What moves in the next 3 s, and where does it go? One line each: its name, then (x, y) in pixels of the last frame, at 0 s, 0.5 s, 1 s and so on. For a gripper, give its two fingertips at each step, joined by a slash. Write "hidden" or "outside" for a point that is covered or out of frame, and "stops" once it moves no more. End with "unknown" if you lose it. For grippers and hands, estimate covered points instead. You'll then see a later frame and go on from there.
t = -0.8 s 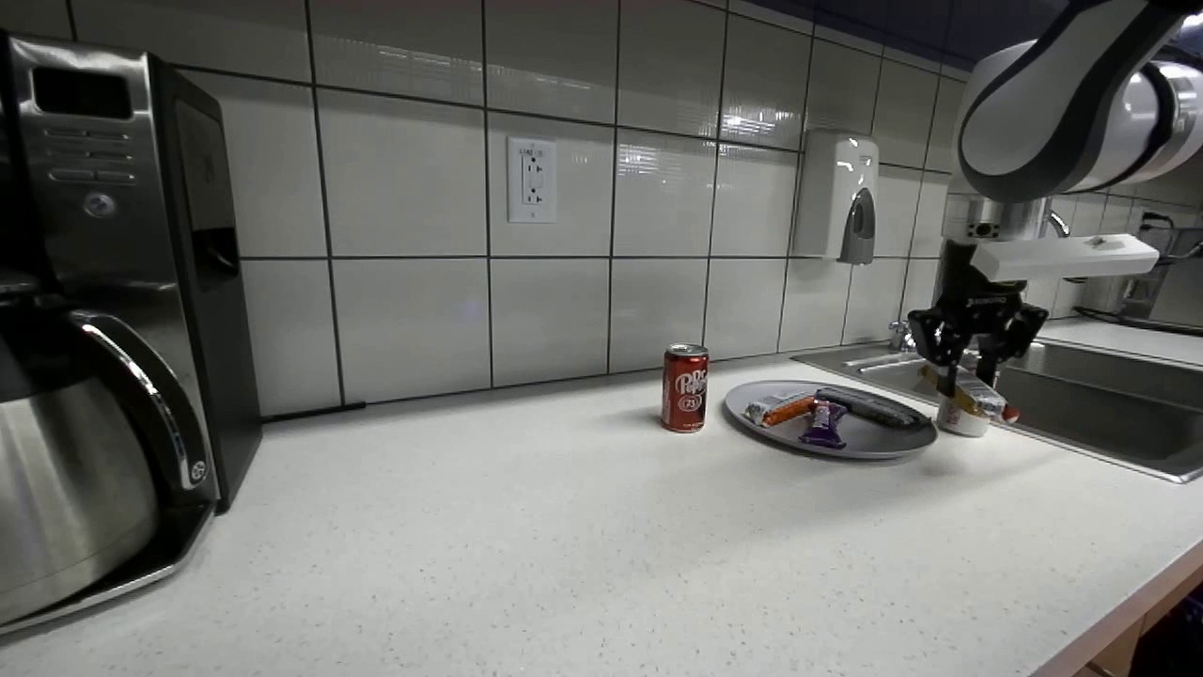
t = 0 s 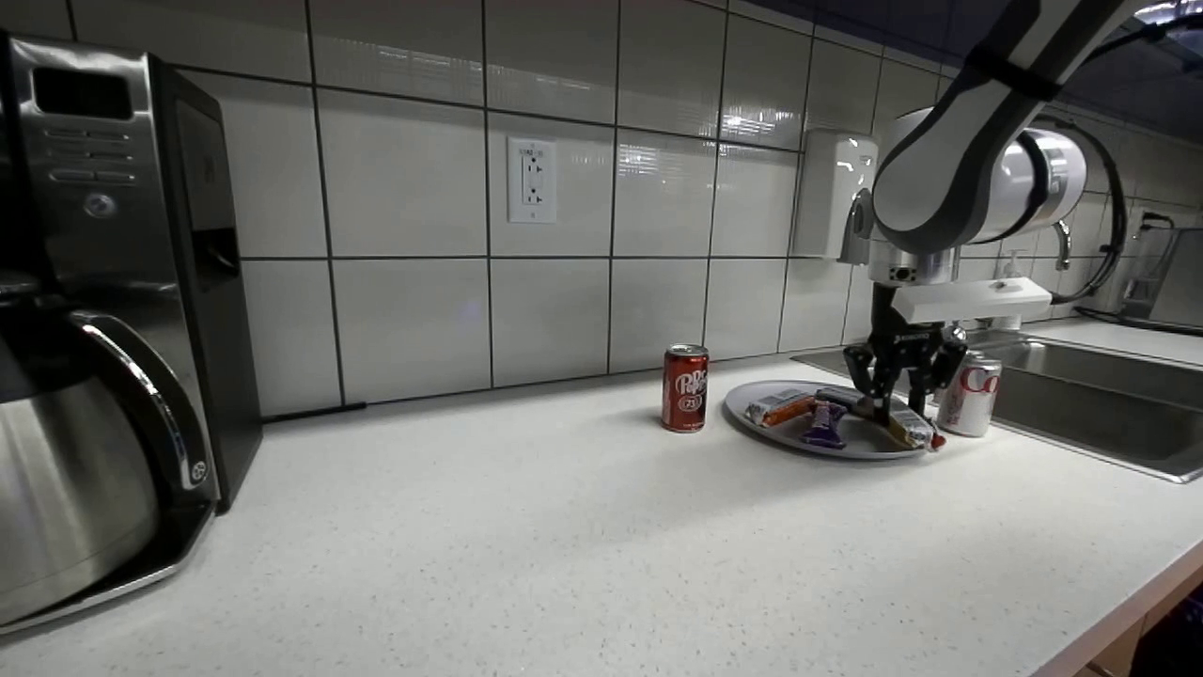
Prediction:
yellow and silver wrapped snack bar: (899, 423) (879, 424) stops
gripper: (912, 420)/(883, 424) (890, 421)/(861, 425) (905, 407)/(846, 414) (922, 387)/(859, 395) (961, 364)/(899, 373) (1011, 352)/(957, 363) (1051, 337)/(1004, 347)

